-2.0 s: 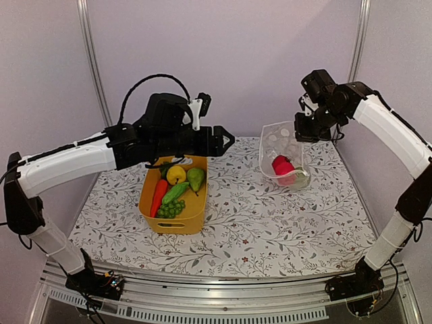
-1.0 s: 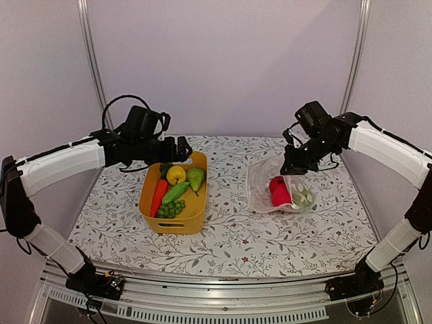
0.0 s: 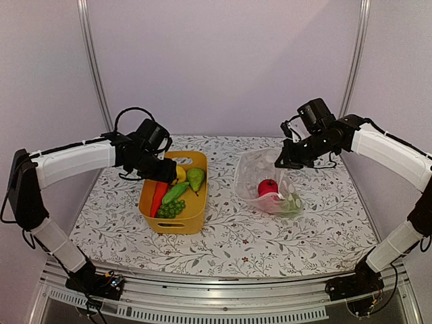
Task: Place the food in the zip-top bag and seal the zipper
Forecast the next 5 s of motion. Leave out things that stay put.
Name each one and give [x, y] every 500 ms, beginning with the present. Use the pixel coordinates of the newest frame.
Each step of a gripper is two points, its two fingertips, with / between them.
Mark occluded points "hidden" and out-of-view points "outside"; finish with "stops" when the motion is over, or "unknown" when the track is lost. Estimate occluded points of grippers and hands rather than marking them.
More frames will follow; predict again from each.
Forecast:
yellow apple: [176, 176] [176, 176] [176, 176] [176, 175] [176, 168] [199, 141] [246, 146] [260, 167] [258, 170] [257, 173] [246, 181]
red tomato: [268, 188] [268, 188] [268, 189] [268, 190] [268, 190] [267, 189] [262, 188] [257, 187] [256, 188] [256, 189] [258, 185]
pinkish-red fruit: [271, 202] [271, 202] [269, 201] [270, 202] [270, 202] [269, 201] [266, 201] [261, 199] stops
round green fruit: [291, 205] [291, 205] [291, 206] [292, 206] [291, 206] [290, 206] [287, 204] [282, 203] stops
robot's left gripper: [159, 175]/[176, 177] [167, 171]/[190, 171] [165, 170]/[185, 168] [167, 176]/[184, 174] [164, 168]/[181, 165] [185, 138]/[202, 136] [237, 141]/[252, 147] [251, 162]/[265, 173] [251, 175]/[263, 190] [249, 167]/[263, 180] [237, 154]/[261, 168]
robot's right gripper: [276, 165]/[276, 165] [276, 167]/[276, 167] [279, 168]/[279, 168] [281, 170]/[281, 170] [280, 169]/[280, 169] [278, 166]/[278, 166] [275, 160]/[275, 160] [273, 160]/[274, 160] [270, 159]/[270, 159] stops

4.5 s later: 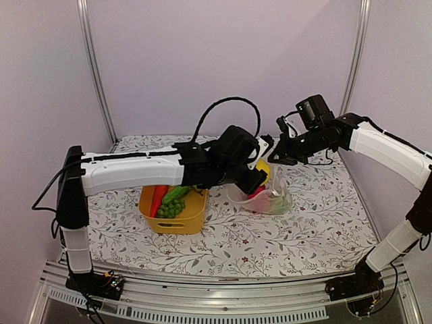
clear zip-top bag: [261, 184] [259, 182] [258, 183] [259, 183] [257, 175] [244, 181] [244, 182] [269, 173] [271, 188] [269, 186] [269, 183]
yellow apple: [257, 173] [246, 182] [245, 191] [250, 193] [261, 177] [248, 193] [248, 194] [284, 179] [281, 208] [277, 207] [278, 206]
red tomato: [256, 189] [258, 185] [254, 187] [252, 188] [242, 181] [225, 179] [227, 179] [273, 173] [275, 187] [271, 187] [271, 184]
pinkish-red fruit: [259, 200] [259, 199] [258, 202] [259, 202] [248, 191] [225, 188] [225, 188] [271, 186] [277, 197] [274, 195] [275, 191]
round green fruit: [280, 203] [280, 205] [279, 204] [278, 204] [261, 205] [228, 210] [227, 210] [290, 197] [297, 209] [293, 209] [291, 207]
robot's left gripper: [248, 166]/[263, 178] [238, 152]/[261, 166] [214, 160]/[233, 165] [220, 186]/[227, 187] [245, 147]/[245, 147] [246, 153]/[246, 153] [246, 150]/[246, 150] [229, 152]/[243, 151] [226, 180]/[240, 179] [233, 189]/[245, 187] [244, 180]/[244, 180]
robot's right gripper: [269, 160]/[269, 160] [268, 160]/[268, 160] [266, 161]/[266, 161] [265, 161]/[265, 161] [265, 160]/[273, 162] [268, 172]/[274, 172] [267, 178]/[276, 180] [273, 147]/[273, 147] [269, 167]/[270, 167] [269, 163]/[269, 163] [272, 164]/[272, 164]

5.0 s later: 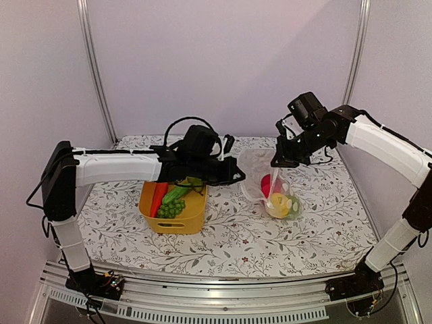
clear zip-top bag: [269, 183] [258, 174] [266, 176] [266, 177] [264, 177] [264, 179] [264, 180] [264, 180] [265, 180] [262, 182] [259, 184]
yellow apple: [278, 206] [259, 201] [269, 200] [272, 200] [270, 201] [269, 202] [270, 203] [270, 203] [271, 204] [267, 206] [261, 208]
green pear: [196, 179] [196, 179] [196, 179] [196, 179] [196, 179] [196, 179] [193, 171] [188, 159] [204, 142] [237, 139] [255, 149]
red tomato: [271, 184] [245, 178] [262, 177] [264, 176] [260, 177] [261, 178] [262, 178] [261, 178] [260, 179] [256, 181] [253, 183]
pinkish-red fruit: [275, 191] [247, 190] [262, 192] [264, 192] [261, 193] [261, 194] [261, 195] [261, 195] [260, 195] [256, 197] [251, 199]
round green fruit: [291, 207] [261, 209] [279, 204] [283, 202] [280, 202] [281, 204] [281, 205] [281, 205] [281, 205] [277, 206] [272, 210]
robot's left gripper: [245, 178]/[245, 178] [249, 162]/[250, 162] [230, 163]/[247, 163] [163, 147]/[187, 145] [170, 169]/[189, 164] [179, 170]/[198, 166] [183, 176]/[202, 172] [188, 176]/[202, 173] [188, 134]/[203, 131] [240, 129]/[256, 132] [244, 142]/[263, 147]
robot's right gripper: [273, 165]/[273, 165] [277, 157]/[277, 157] [277, 157]/[277, 157] [274, 155]/[274, 155] [272, 155]/[272, 155] [272, 159]/[272, 159] [273, 159]/[273, 159] [274, 159]/[274, 159] [274, 160]/[274, 160] [270, 160]/[270, 160] [267, 163]/[267, 163]

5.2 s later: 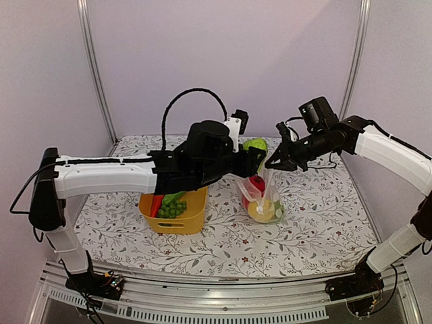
clear zip-top bag: [259, 186] [261, 188] [261, 187] [259, 185] [258, 184] [258, 185] [258, 187] [259, 187] [262, 186] [267, 185] [271, 183]
yellow apple: [261, 209] [261, 209] [261, 208] [261, 207] [259, 208] [260, 209] [261, 211] [263, 211] [263, 210] [266, 208] [271, 206]
green pear: [255, 153] [256, 161] [240, 190] [210, 237] [189, 265] hidden hidden [185, 275] stops
red tomato: [254, 185] [255, 186] [255, 185] [254, 183] [253, 184] [252, 185] [252, 186] [254, 185] [257, 185] [262, 184] [269, 182]
pinkish-red fruit: [252, 200] [253, 201] [254, 201] [253, 200] [252, 200] [251, 201] [251, 202] [252, 202] [255, 201] [260, 200] [267, 196]
round green fruit: [273, 211] [275, 213] [275, 212] [275, 209] [273, 210] [273, 210] [274, 211] [275, 211] [276, 211] [280, 211] [285, 210]
robot's left gripper: [245, 149]/[263, 154] [244, 157]/[262, 160] [239, 156]/[266, 159] [239, 126]/[269, 131] [196, 200]/[219, 219] [180, 252]/[200, 275] [191, 233]/[213, 254] [227, 191]/[241, 191] [238, 186]/[247, 183] [251, 161]/[253, 160] [239, 164]/[254, 157]
robot's right gripper: [267, 166]/[267, 166] [266, 165]/[266, 165] [266, 162]/[266, 162] [266, 160]/[266, 160] [266, 159]/[266, 160] [265, 160]/[265, 160] [266, 167]/[266, 167] [268, 164]/[269, 164] [269, 163]/[269, 164] [276, 160]/[276, 160] [286, 154]/[286, 154]

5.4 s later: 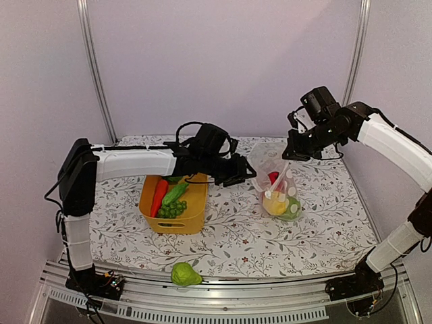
yellow apple: [275, 203] [275, 200] [277, 198] [289, 198] [287, 202] [285, 203] [285, 204] [284, 204] [282, 204] [280, 202] [280, 195]
green pear: [185, 275] [185, 275] [185, 275] [185, 275] [185, 275] [185, 274] [188, 271] [210, 230] [242, 179] [264, 150] [265, 150]
red tomato: [275, 181] [264, 181] [256, 181] [268, 185] [266, 187] [265, 186] [265, 187] [264, 187] [262, 187] [260, 185] [264, 178]
pinkish-red fruit: [274, 193] [267, 191] [261, 189] [274, 193] [272, 196] [271, 196] [270, 197] [270, 197] [268, 197] [267, 195] [268, 188]
round green fruit: [290, 209] [284, 207] [280, 205] [295, 202] [294, 205] [293, 205] [293, 206] [293, 207] [291, 209] [288, 208] [290, 200]
robot's left gripper: [245, 179]/[255, 174] [258, 169]/[258, 169] [257, 158]/[259, 157] [215, 167]/[230, 168] [183, 243]/[200, 267] [169, 261]/[186, 285] [176, 265]/[188, 283] [193, 235]/[206, 251] [246, 156]/[263, 166] [246, 151]/[264, 152] [253, 146]/[271, 142]
robot's right gripper: [284, 157]/[284, 157] [283, 158]/[284, 158] [285, 162]/[286, 162] [287, 165]/[287, 165] [286, 168]/[286, 168] [284, 168]/[284, 168] [283, 168]/[283, 168] [283, 168]/[283, 168] [283, 168]/[283, 168] [284, 163]/[284, 163] [286, 148]/[286, 148]

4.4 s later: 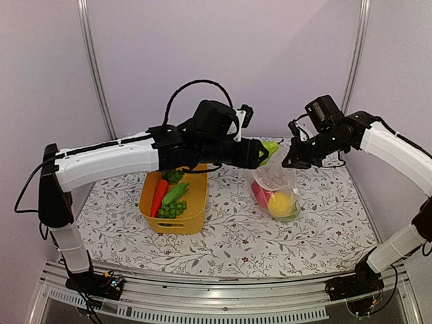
clear zip-top bag: [275, 183] [275, 175] [277, 172] [276, 174] [272, 180] [267, 177] [268, 180] [268, 177] [269, 174] [268, 174] [266, 180]
yellow apple: [280, 205] [280, 196] [280, 192] [276, 195] [271, 198] [271, 198] [271, 202] [270, 200] [270, 198] [270, 197] [271, 202]
green pear: [263, 153] [265, 147] [264, 158] [264, 161] [269, 169] [267, 177] [268, 182] [269, 180] [271, 179] [271, 179] [269, 182]
red tomato: [260, 188] [262, 180] [268, 176] [272, 177] [271, 183] [258, 187] [259, 190] [257, 185] [254, 180] [253, 178] [253, 185]
pinkish-red fruit: [267, 198] [267, 190] [271, 185] [274, 188] [275, 192] [261, 195] [261, 198] [259, 195] [257, 191] [256, 190] [257, 195]
round green fruit: [288, 211] [290, 202] [292, 196] [291, 200] [286, 209] [284, 203] [284, 206] [280, 204] [276, 201] stops
robot's left gripper: [248, 151]/[266, 154] [253, 142]/[271, 139] [253, 164]/[269, 157] [257, 164]/[271, 152] [255, 153]/[272, 138] [224, 156]/[241, 149] [234, 177]/[244, 174] [251, 169]/[251, 169] [255, 140]/[255, 140] [246, 165]/[255, 162] [176, 150]/[198, 144]
robot's right gripper: [283, 165]/[283, 165] [286, 152]/[286, 152] [283, 153]/[283, 153] [280, 154]/[280, 154] [280, 154]/[280, 154] [280, 154]/[280, 154] [278, 159]/[279, 159] [279, 160]/[279, 160] [287, 152]/[287, 152] [284, 169]/[284, 169] [282, 160]/[282, 160]

